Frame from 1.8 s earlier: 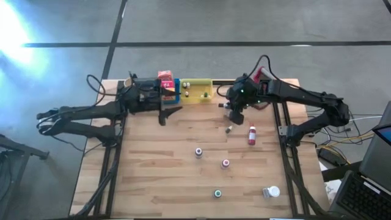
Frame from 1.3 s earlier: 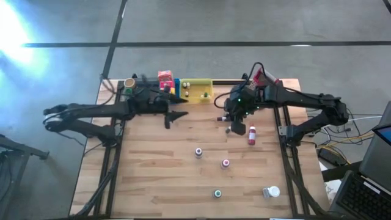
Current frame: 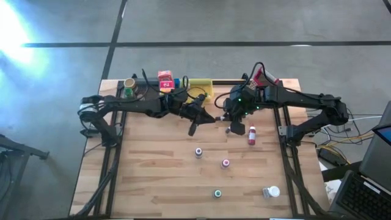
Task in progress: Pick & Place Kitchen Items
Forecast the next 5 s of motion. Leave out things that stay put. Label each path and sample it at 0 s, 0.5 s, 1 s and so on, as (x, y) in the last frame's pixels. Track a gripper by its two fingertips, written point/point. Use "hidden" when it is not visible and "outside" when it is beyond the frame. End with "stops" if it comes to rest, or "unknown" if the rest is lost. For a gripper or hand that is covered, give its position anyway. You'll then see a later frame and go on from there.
small dark bottle with white cap: (221, 119) (221, 119) (221, 119) (221, 119) (221, 119) (222, 116) (221, 107) hidden hidden hidden hidden
robot's left gripper: (216, 119)/(216, 120) (218, 118)/(217, 119) (218, 119)/(218, 120) (219, 120)/(218, 121) (219, 120)/(218, 120) (206, 114)/(206, 115) (183, 101)/(183, 102) (176, 98)/(176, 100) (177, 92)/(177, 93) (176, 83)/(176, 84) (161, 64)/(162, 65)
robot's right gripper: (224, 120)/(224, 118) (223, 120)/(223, 118) (223, 120)/(223, 118) (223, 120)/(223, 118) (223, 120)/(223, 118) (223, 119)/(223, 118) (223, 108)/(223, 106) (217, 92)/(217, 91) (211, 84)/(211, 83) (213, 81)/(214, 80) (213, 80)/(214, 79)

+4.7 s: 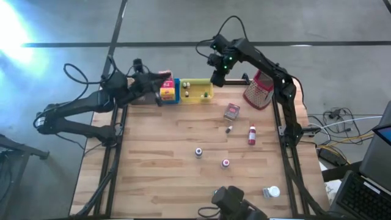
robot's left gripper: (170, 72)/(170, 73) (160, 63)/(161, 64) stops
robot's right gripper: (214, 79)/(215, 78) (211, 81)/(212, 80) (212, 79)/(213, 78) (213, 80)/(213, 79) (209, 85)/(209, 84) (210, 89)/(210, 88) (210, 91)/(210, 90) stops

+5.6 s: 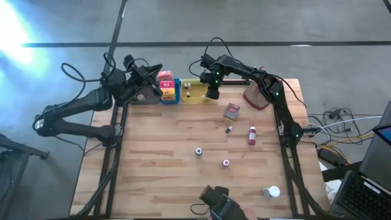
robot's right gripper: (209, 93)/(210, 91) (210, 92)/(210, 90) (214, 94)/(214, 94) (217, 100)/(217, 100) (228, 110)/(228, 110) (245, 115)/(245, 115) (247, 123)/(251, 122) (249, 125)/(256, 125) (248, 128)/(254, 129) (249, 131)/(254, 131) (242, 125)/(246, 125)

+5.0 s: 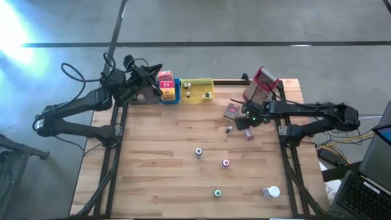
red bottle with white cap: (247, 132) (218, 113) (206, 113) (198, 117) (191, 121) stops
robot's right gripper: (242, 125)/(246, 125) (215, 109)/(217, 106) (192, 112)/(194, 108) (188, 118)/(189, 114) (186, 120)/(187, 116) (186, 121)/(187, 117) (185, 121)/(187, 115) (197, 123)/(197, 119) (226, 144)/(228, 138) (232, 162)/(235, 153) (228, 168)/(233, 158)

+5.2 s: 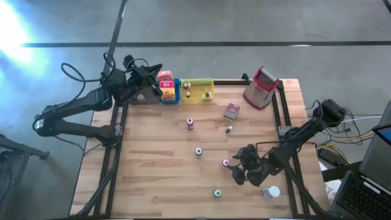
pink bottle with white cap: (225, 164) (225, 164) (225, 164) (225, 162) (221, 153) (204, 137) (188, 130) (180, 135) (176, 139) stops
robot's right gripper: (228, 167)/(232, 158) (226, 167)/(229, 158) (224, 166)/(227, 157) (224, 163)/(226, 158) (221, 157)/(223, 152) (207, 136)/(207, 131) (180, 130)/(180, 126) (175, 139)/(175, 135) (174, 140)/(174, 136) (175, 143)/(175, 139) (176, 140)/(176, 135)

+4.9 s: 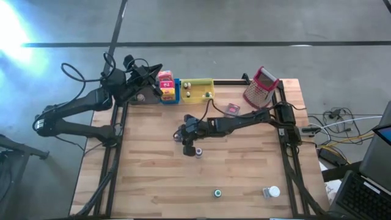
robot's right gripper: (176, 140)/(176, 136) (174, 141)/(175, 136) (175, 141)/(176, 137) (176, 142)/(177, 138) (175, 142)/(177, 135) (193, 150)/(194, 142) (226, 179)/(225, 171) (230, 190)/(228, 181) (225, 193)/(223, 184) (221, 195)/(220, 185) (219, 197)/(219, 185)

